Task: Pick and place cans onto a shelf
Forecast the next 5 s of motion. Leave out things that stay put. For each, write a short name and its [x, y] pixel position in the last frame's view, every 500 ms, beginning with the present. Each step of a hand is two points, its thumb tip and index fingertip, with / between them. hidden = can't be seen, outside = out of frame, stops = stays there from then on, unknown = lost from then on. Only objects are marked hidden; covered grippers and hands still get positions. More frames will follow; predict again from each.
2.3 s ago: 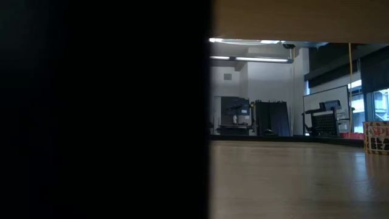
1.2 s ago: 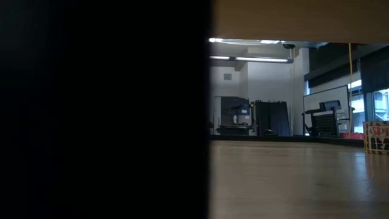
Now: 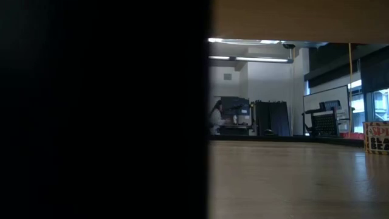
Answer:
smartphone: hidden hidden hidden [266, 121] [273, 113] [272, 110] [259, 114] [260, 96] [262, 67] [259, 40] hidden
person's hand: outside outside outside [265, 120]/[267, 122] [272, 113]/[275, 115] [272, 109]/[274, 111] [261, 113]/[259, 115] [263, 98]/[258, 99] [267, 70]/[256, 69] [266, 42]/[250, 39] [264, 31]/[249, 27]

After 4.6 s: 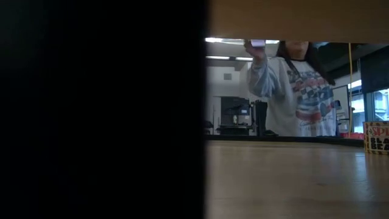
smartphone: [258, 35] hidden hidden hidden hidden hidden [351, 46] hidden hidden hidden hidden
person's hand: [266, 37]/[249, 33] [264, 30]/[249, 26] [262, 29]/[248, 25] [262, 29]/[248, 25] [290, 32]/[287, 31] [332, 40]/[344, 42] [344, 44]/[360, 44] outside outside outside outside

